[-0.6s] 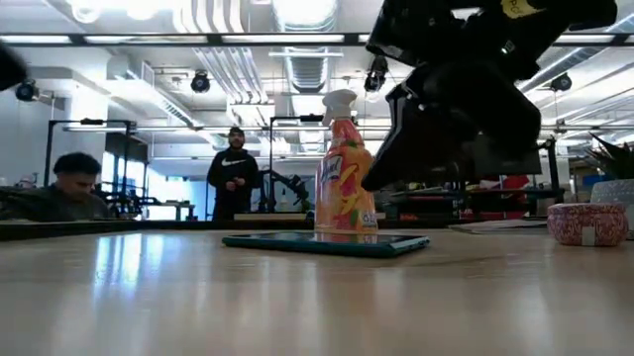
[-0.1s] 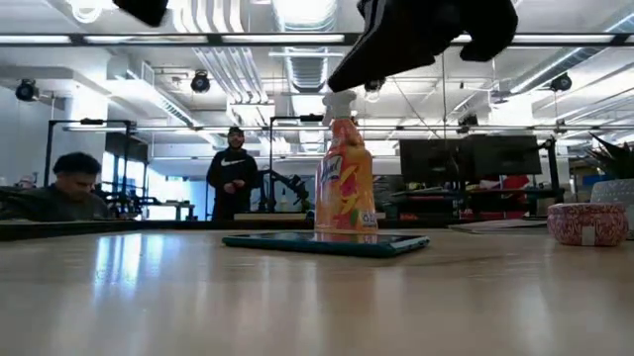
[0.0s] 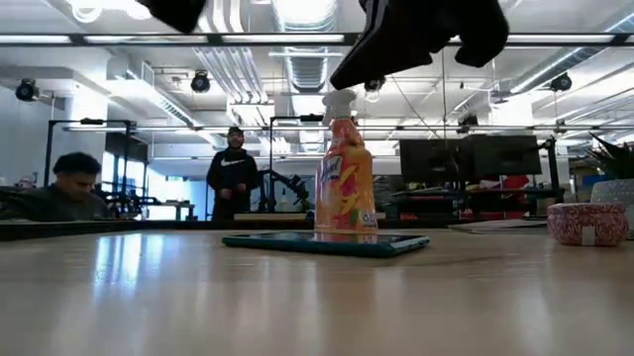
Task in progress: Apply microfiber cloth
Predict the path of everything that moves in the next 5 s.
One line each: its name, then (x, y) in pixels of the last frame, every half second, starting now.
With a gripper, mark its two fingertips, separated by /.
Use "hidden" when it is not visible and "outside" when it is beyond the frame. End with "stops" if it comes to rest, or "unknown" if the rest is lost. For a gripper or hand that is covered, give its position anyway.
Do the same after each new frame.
left gripper: (185, 34)/(191, 30) (241, 65)/(243, 60) (272, 103)/(272, 97) (225, 105)/(225, 99) (200, 98)/(200, 92) (185, 93)/(185, 87) (172, 88)/(172, 81) (160, 81)/(160, 74) (158, 66)/(158, 60) (157, 52)/(156, 46) (158, 53)/(157, 46)
right gripper: (336, 88)/(331, 81) (392, 126)/(388, 120) (435, 161)/(431, 155) (464, 147)/(462, 142) (487, 136)/(485, 130) (501, 108)/(499, 101) (514, 74)/(513, 68) (513, 55)/(512, 49) (505, 66)/(504, 60) (497, 69)/(496, 63) (493, 71)/(492, 65)

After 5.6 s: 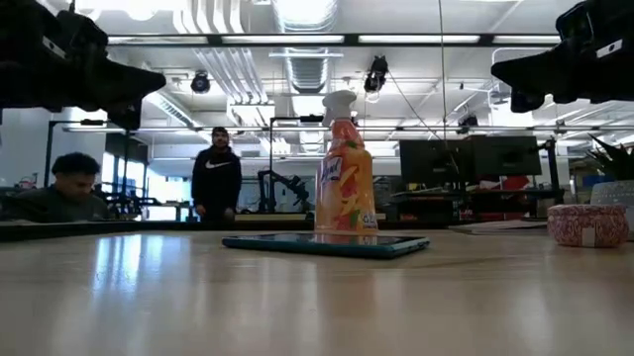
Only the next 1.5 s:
left gripper: (164, 84)/(164, 77) (169, 100)/(169, 94) (170, 111)/(170, 105) (170, 117)/(170, 112)

